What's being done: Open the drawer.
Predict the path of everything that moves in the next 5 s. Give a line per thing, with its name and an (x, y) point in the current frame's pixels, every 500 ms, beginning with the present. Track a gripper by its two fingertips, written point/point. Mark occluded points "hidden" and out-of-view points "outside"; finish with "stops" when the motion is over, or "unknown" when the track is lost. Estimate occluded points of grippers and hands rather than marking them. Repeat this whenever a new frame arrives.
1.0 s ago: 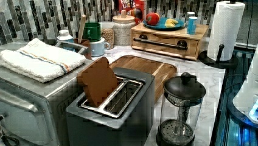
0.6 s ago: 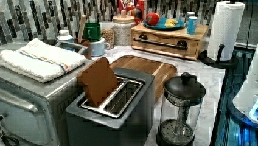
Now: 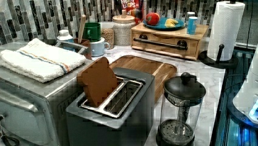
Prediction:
black robot gripper: (123, 5)/(138, 7) (124, 16)/(138, 16) (138, 24)/(151, 21) (149, 30)/(160, 25) (147, 35)/(158, 29) (144, 41)/(153, 34) (144, 45)/(153, 38) (145, 48)/(155, 42) (147, 51)/(156, 44) (146, 51)/(156, 44) (142, 54)/(153, 46)

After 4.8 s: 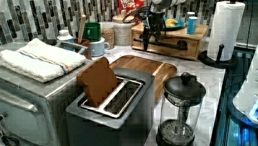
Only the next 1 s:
wooden drawer with black handle: (168, 40) (165, 44) (161, 49)
black robot gripper: (146, 51)/(156, 44) (137, 57)/(148, 50) (128, 63)/(140, 55)

